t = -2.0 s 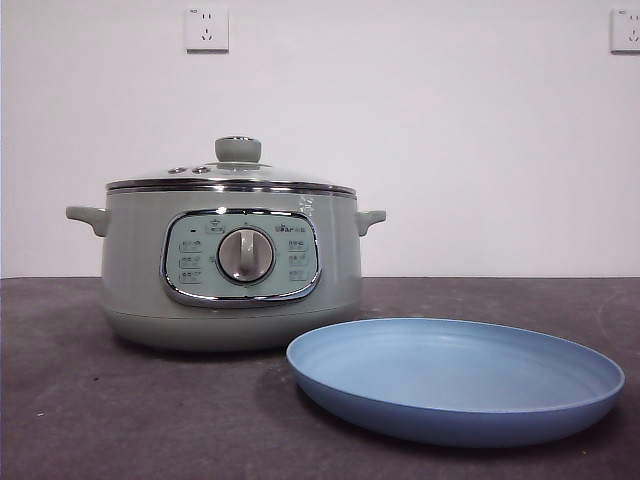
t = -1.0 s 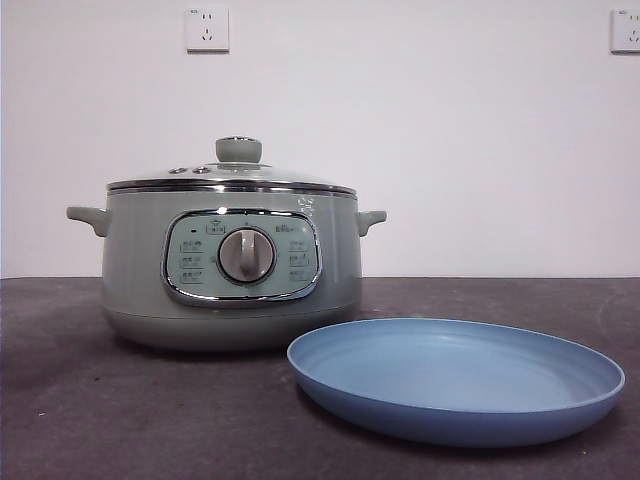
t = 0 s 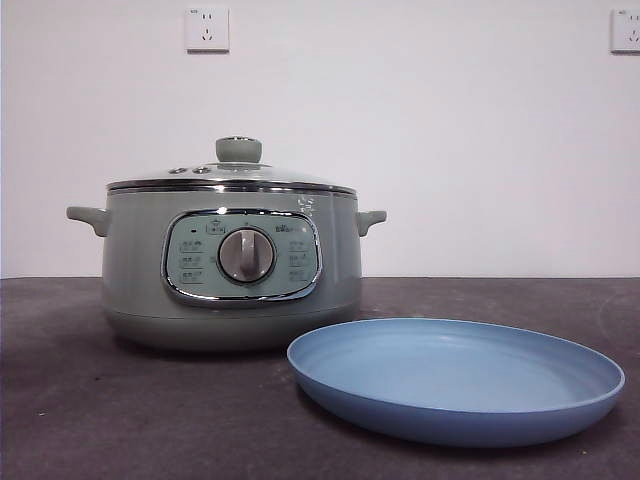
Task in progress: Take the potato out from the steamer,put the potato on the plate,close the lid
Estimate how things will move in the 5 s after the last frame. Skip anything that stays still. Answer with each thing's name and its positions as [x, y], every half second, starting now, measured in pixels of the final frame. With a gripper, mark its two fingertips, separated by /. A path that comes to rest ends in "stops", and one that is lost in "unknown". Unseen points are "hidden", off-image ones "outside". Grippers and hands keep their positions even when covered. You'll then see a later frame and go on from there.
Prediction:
glass steamer lid with knob: [232, 171] [232, 171] [232, 171] [232, 171] [232, 171] [232, 171] [228, 158] [151, 32] hidden hidden hidden
left gripper: outside outside [130, 10]/[180, 0] [190, 86]/[243, 54] [221, 156]/[279, 139] [228, 164]/[270, 156] [222, 143]/[260, 136] outside outside outside outside
right gripper: outside outside outside outside outside outside [575, 0]/[627, 5] [434, 0]/[495, 67] [295, 64]/[360, 116] [216, 195]/[274, 197] [224, 243]/[278, 242]

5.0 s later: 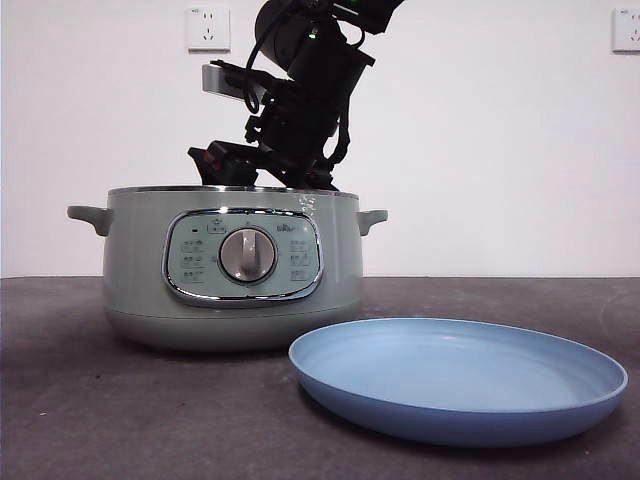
glass steamer lid with knob: hidden hidden hidden hidden hidden hidden hidden hidden hidden [140, 16] [183, 82]
orange-brown potato: hidden hidden hidden [345, 63] [406, 27] [455, 148] [477, 280] [481, 343] [480, 349] [485, 352] [486, 353]
right gripper: [224, 243]/[278, 242] [228, 248]/[279, 245] [237, 249]/[274, 246] [275, 106]/[317, 108] [338, 18]/[394, 22] [377, 141]/[436, 140] [393, 271]/[450, 263] [395, 330]/[453, 319] [391, 320]/[453, 312] [382, 213]/[468, 230] [443, 39]/[526, 67]

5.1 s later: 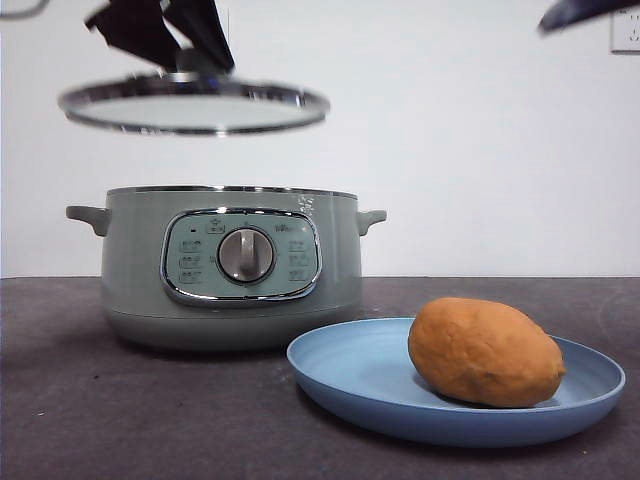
glass steamer lid with knob: [194, 99] [235, 163] [234, 170] stops
left gripper: [185, 75]/[231, 70] [229, 146]/[270, 141] [231, 160]/[269, 155] [209, 141]/[267, 130] outside outside outside outside outside outside outside
right gripper: [460, 0]/[540, 29] outside outside outside [545, 0]/[600, 13] [542, 0]/[597, 1] outside outside outside outside outside

